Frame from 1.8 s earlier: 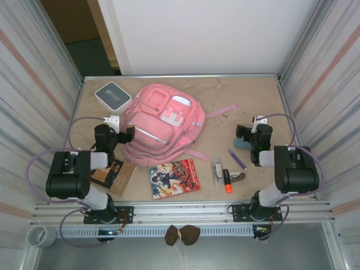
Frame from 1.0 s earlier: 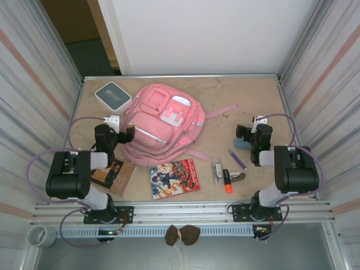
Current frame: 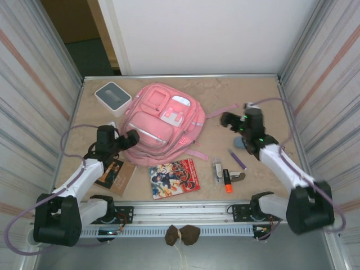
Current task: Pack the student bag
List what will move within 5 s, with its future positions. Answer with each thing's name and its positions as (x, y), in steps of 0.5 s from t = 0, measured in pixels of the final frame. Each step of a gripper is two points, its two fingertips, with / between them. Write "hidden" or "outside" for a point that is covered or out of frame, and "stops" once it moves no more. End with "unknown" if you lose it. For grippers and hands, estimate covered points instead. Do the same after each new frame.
pink backpack: (162, 124) (169, 121) (176, 118) (178, 113) (179, 107) (179, 103) stops
robot's left gripper: (119, 141)/(135, 134) (125, 153)/(139, 146) (142, 143)/(147, 141) (153, 109)/(159, 107) (133, 111)/(148, 107) (158, 140)/(169, 145) (160, 137)/(171, 142) (155, 135)/(167, 140) (148, 134)/(161, 137) (150, 137)/(161, 140) (164, 135)/(170, 139)
robot's right gripper: (225, 116)/(243, 121) (195, 124)/(206, 129) (206, 124)/(206, 124) (207, 123)/(208, 123) (195, 126)/(204, 131) (192, 125)/(198, 132) (195, 124)/(205, 130) (187, 134)/(201, 125) (188, 136)/(194, 122) (187, 127)/(187, 127) (189, 121)/(189, 121)

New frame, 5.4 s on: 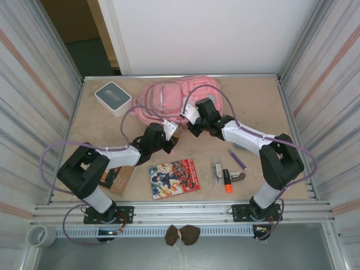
robot's left gripper: (174, 135)/(177, 137) (177, 130)/(179, 131) (180, 127)/(182, 129) (180, 128)/(181, 128) (167, 127)/(167, 127) (178, 136)/(181, 138) (181, 130)/(184, 133) (184, 129)/(185, 131) (182, 129)/(182, 129) (173, 131)/(173, 132) (179, 133)/(182, 137)

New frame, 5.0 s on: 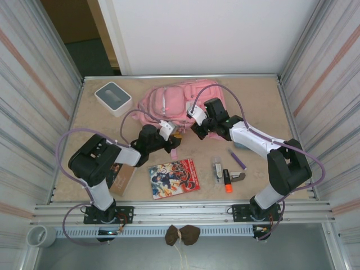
pink backpack: (182, 106) (182, 106) (182, 106) (182, 106) (182, 106) (182, 107) (186, 107) (187, 108) (187, 109) stops
robot's left gripper: (179, 133)/(182, 137) (181, 132)/(183, 134) (183, 131)/(184, 133) (183, 129)/(184, 131) (180, 128)/(181, 129) (166, 129)/(167, 129) (166, 134)/(167, 134) (172, 137)/(172, 138) (171, 138)/(171, 138) (170, 138)/(170, 139) (156, 133)/(157, 133)
robot's right gripper: (192, 126)/(192, 126) (191, 127)/(191, 127) (191, 127)/(191, 127) (191, 127)/(191, 127) (192, 126)/(192, 126) (192, 128)/(192, 128) (198, 130)/(199, 129) (200, 133)/(208, 128) (184, 135)/(192, 127) (184, 134)/(186, 132) (191, 131)/(191, 131)

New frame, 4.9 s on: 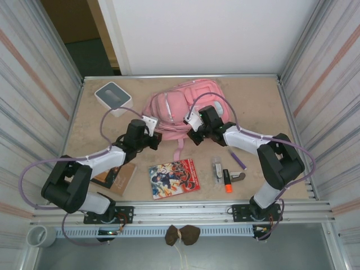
pink backpack: (188, 110) (191, 111) (192, 113) (192, 113) (192, 114) (192, 112) (193, 113) (194, 114) stops
robot's left gripper: (160, 134)/(161, 134) (153, 133)/(153, 134) (158, 137)/(159, 137) (158, 138)/(158, 138) (149, 135)/(149, 135) (158, 139)/(158, 139) (160, 140)/(160, 140) (156, 138)/(157, 138) (155, 137)/(155, 137) (161, 140)/(162, 140) (161, 140)/(161, 140)
robot's right gripper: (189, 132)/(189, 132) (197, 131)/(197, 131) (176, 137)/(180, 130) (170, 137)/(171, 136) (178, 138)/(178, 138) (188, 137)/(191, 130) (169, 138)/(173, 130) (176, 136)/(176, 136) (187, 134)/(187, 134) (170, 135)/(174, 128) (170, 137)/(170, 136)

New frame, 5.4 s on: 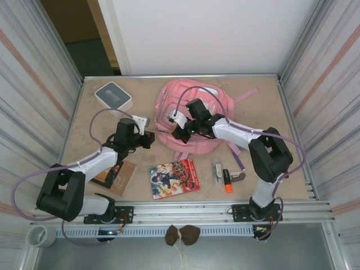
pink backpack: (194, 116) (191, 117) (191, 118) (192, 119) (191, 120) (191, 117) (191, 116) (190, 115) (190, 112) (191, 109) (188, 110)
robot's left gripper: (154, 135)/(154, 135) (154, 132)/(154, 132) (165, 138)/(165, 139) (161, 138)/(161, 138) (151, 126)/(152, 126) (143, 126)/(152, 128) (174, 115)/(184, 126) (190, 124)/(195, 137) (194, 118)/(194, 119) (186, 96)/(190, 102) (148, 148)/(161, 149)
robot's right gripper: (172, 133)/(172, 133) (184, 130)/(184, 130) (173, 136)/(176, 129) (174, 133)/(174, 133) (175, 131)/(175, 131) (171, 123)/(174, 121) (207, 128)/(216, 126) (222, 128)/(232, 128) (223, 129)/(233, 130) (209, 139)/(220, 137) (187, 166)/(201, 164)

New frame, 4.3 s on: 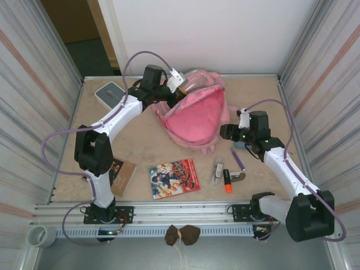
red comic book: (174, 178) (174, 178) (174, 178) (172, 177) (169, 164) (165, 147) (164, 147) (162, 145) (159, 134) (161, 119) (174, 112)
robot's left gripper: (187, 95)/(187, 95) (161, 117)/(173, 121) (144, 173)/(157, 173) (150, 178)/(155, 177) (146, 156)/(155, 151) (148, 167)/(157, 158) (156, 164)/(164, 154) (158, 155)/(162, 150) (152, 144)/(154, 142) (156, 130)/(158, 131) (166, 121)/(166, 123)
robot's right gripper: (221, 129)/(231, 129) (194, 157)/(208, 154) (185, 169)/(198, 168) (190, 168)/(191, 168) (191, 149)/(192, 150) (184, 148)/(184, 148) (179, 149)/(179, 149) (180, 151)/(180, 152) (180, 148)/(187, 153) (183, 126)/(194, 122) (183, 122)/(184, 118)

